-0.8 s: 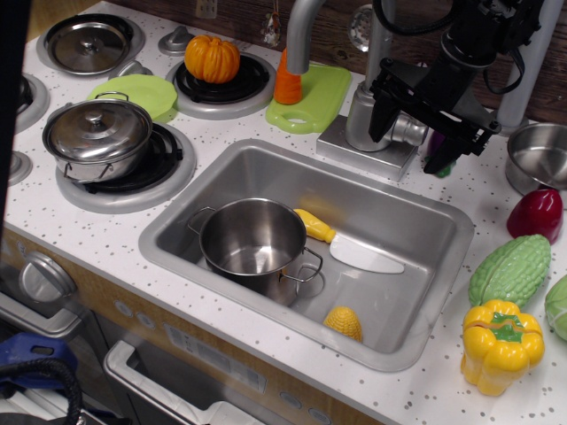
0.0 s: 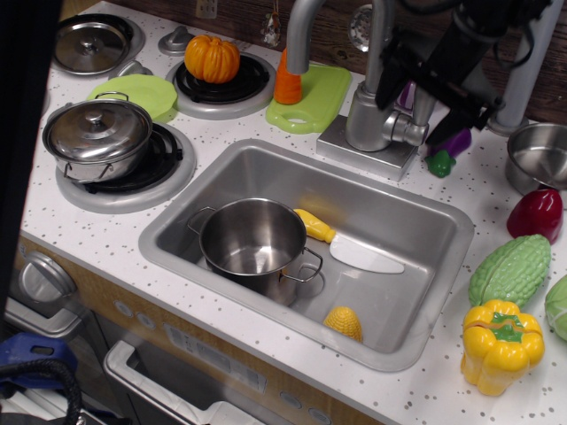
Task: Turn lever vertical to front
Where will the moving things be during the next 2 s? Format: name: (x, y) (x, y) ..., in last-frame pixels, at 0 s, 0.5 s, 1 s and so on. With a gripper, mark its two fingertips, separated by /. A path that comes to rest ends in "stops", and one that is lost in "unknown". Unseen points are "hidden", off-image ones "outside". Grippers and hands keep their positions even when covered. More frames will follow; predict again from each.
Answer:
grey faucet lever: (420, 109) (420, 109) (420, 110) (417, 117) (408, 137)
black robot gripper: (381, 108)/(431, 143) (397, 81)/(445, 117) (408, 84)/(445, 112) (404, 99)/(432, 116) (390, 136)/(418, 152)

